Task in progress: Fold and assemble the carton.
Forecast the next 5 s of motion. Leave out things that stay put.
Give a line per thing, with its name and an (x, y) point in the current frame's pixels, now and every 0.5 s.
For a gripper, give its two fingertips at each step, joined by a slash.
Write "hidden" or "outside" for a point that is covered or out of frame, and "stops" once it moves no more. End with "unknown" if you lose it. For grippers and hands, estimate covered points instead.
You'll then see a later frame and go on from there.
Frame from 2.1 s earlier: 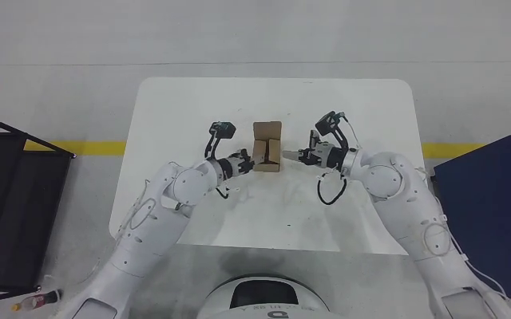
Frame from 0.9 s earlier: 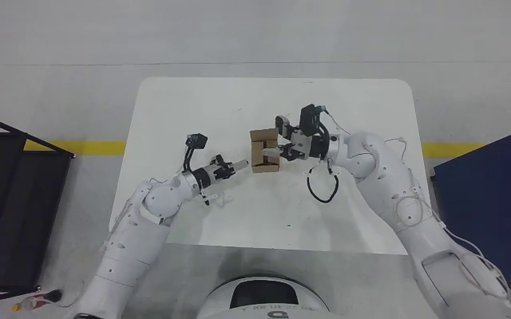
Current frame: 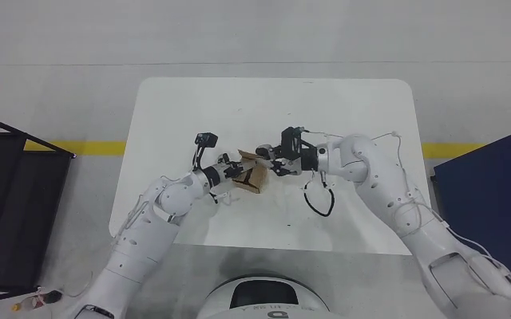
left gripper: (255, 163)/(226, 155) (255, 159)/(225, 151) (245, 155)/(216, 149) (237, 165)/(209, 155) (231, 178)/(204, 162) (235, 183)/(209, 163) (244, 183)/(221, 160) (246, 185)/(220, 162) (226, 177)/(196, 156) (236, 178)/(207, 156) (235, 180)/(207, 157)
right gripper: (256, 159)/(258, 150) (256, 159)/(259, 151) (257, 159)/(258, 151) (252, 157)/(261, 140) (244, 153)/(264, 126) (242, 156)/(265, 125) (246, 162)/(263, 133) (249, 163)/(264, 134) (249, 168)/(261, 138) (248, 163)/(262, 133) (248, 159)/(268, 127)

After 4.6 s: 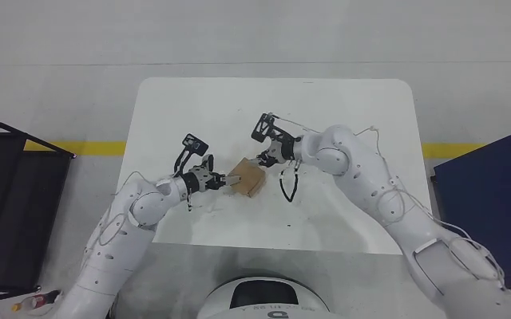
small brown cardboard carton: (246, 177) (247, 175) (249, 173) (249, 173) (263, 167) (269, 163) (270, 162) (270, 160) (268, 154) (263, 144) (263, 144)
left gripper: (240, 179)/(211, 156) (233, 180)/(206, 157) (227, 182)/(202, 158) (233, 187)/(208, 168) (258, 182)/(235, 161) (274, 174)/(249, 148) (252, 156)/(225, 133) (242, 141)/(213, 123) (244, 137)/(215, 123) (236, 130)/(209, 118) (242, 116)/(217, 108)
right gripper: (248, 161)/(262, 132) (249, 159)/(270, 125) (250, 156)/(278, 119) (252, 154)/(282, 116) (265, 151)/(297, 116) (282, 148)/(317, 114) (279, 169)/(307, 136) (272, 181)/(293, 156) (270, 170)/(289, 148) (270, 157)/(283, 141) (266, 164)/(286, 138)

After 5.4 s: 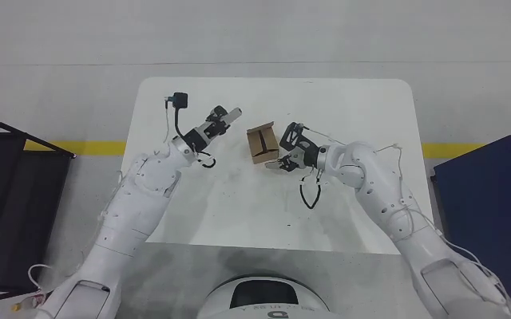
small brown cardboard carton: (263, 144) (263, 144) (263, 144) (262, 142) (261, 140) (261, 138) (260, 135) (257, 133) (250, 131) stops
left gripper: (240, 110)/(219, 108) (241, 118)/(240, 128) (252, 122)/(238, 120) (255, 125)/(240, 121) (257, 128)/(242, 122) (256, 131)/(244, 125) (256, 135)/(246, 129) (254, 136)/(246, 130) (250, 134)/(243, 128) (247, 128)/(238, 123) (221, 122)/(219, 131)
right gripper: (266, 165)/(286, 138) (266, 165)/(286, 138) (266, 165)/(286, 138) (266, 165)/(286, 138) (266, 165)/(286, 138) (264, 157)/(280, 132) (262, 149)/(275, 126) (258, 143)/(270, 122) (253, 140)/(265, 123) (252, 138)/(265, 124) (256, 139)/(269, 129)

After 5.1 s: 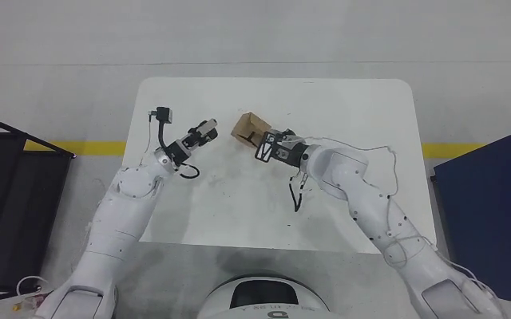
small brown cardboard carton: (252, 131) (264, 130) (260, 131) (258, 131) (256, 132) (255, 132) (258, 132) (255, 133) (253, 131) stops
left gripper: (215, 120)/(215, 133) (225, 125)/(224, 141) (229, 128)/(227, 145) (222, 119)/(226, 136) (215, 110)/(225, 128) (227, 116)/(235, 136) (232, 112)/(239, 133) (222, 108)/(236, 130) (220, 107)/(236, 129) (211, 100)/(229, 120) (236, 104)/(245, 124)
right gripper: (257, 139)/(270, 130) (257, 139)/(272, 132) (251, 140)/(264, 133) (248, 140)/(262, 135) (246, 140)/(259, 136) (245, 140)/(259, 136) (246, 142)/(260, 138) (245, 145)/(258, 140) (243, 145)/(255, 140) stops

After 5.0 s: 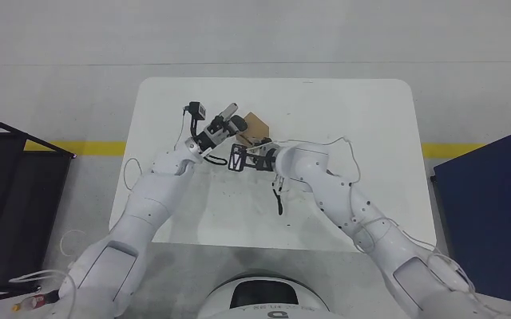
small brown cardboard carton: (252, 130) (252, 130) (254, 129) (255, 129) (255, 130) (255, 132) (255, 132) (275, 144) (279, 147) stops
left gripper: (236, 104)/(245, 124) (235, 111)/(243, 127) (240, 115)/(246, 129) (243, 120)/(248, 131) (220, 94)/(227, 109) (228, 108)/(232, 127) (238, 102)/(239, 124) (255, 122)/(256, 141) (243, 115)/(249, 133) (239, 117)/(245, 134) (240, 120)/(246, 137)
right gripper: (241, 144)/(253, 140) (244, 142)/(257, 137) (248, 139)/(261, 132) (252, 137)/(265, 130) (252, 136)/(266, 130) (262, 141)/(276, 126) (274, 141)/(285, 124) (279, 140)/(291, 121) (281, 136)/(291, 118) (272, 137)/(276, 119) (268, 141)/(272, 122)

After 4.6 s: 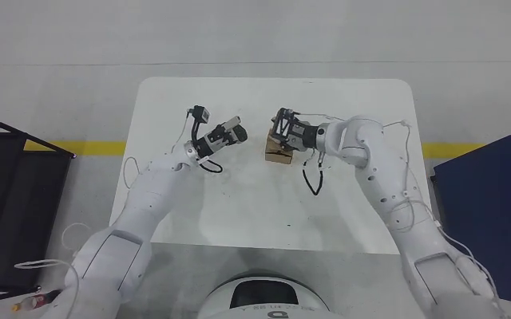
left gripper: (239, 118)/(245, 135) (240, 120)/(246, 137) (242, 122)/(247, 139) (245, 125)/(249, 142) (245, 125)/(249, 142) (244, 125)/(248, 142) (242, 126)/(246, 143) (240, 128)/(245, 145) (243, 130)/(247, 148) (247, 133)/(250, 151) (249, 137)/(252, 154)
right gripper: (269, 137)/(272, 120) (268, 142)/(271, 123) (267, 145)/(271, 126) (267, 147)/(271, 128) (267, 146)/(271, 126) (267, 144)/(271, 123) (268, 142)/(272, 121) (269, 141)/(272, 124) (268, 141)/(270, 130) (268, 146)/(271, 137) (269, 150)/(272, 142)

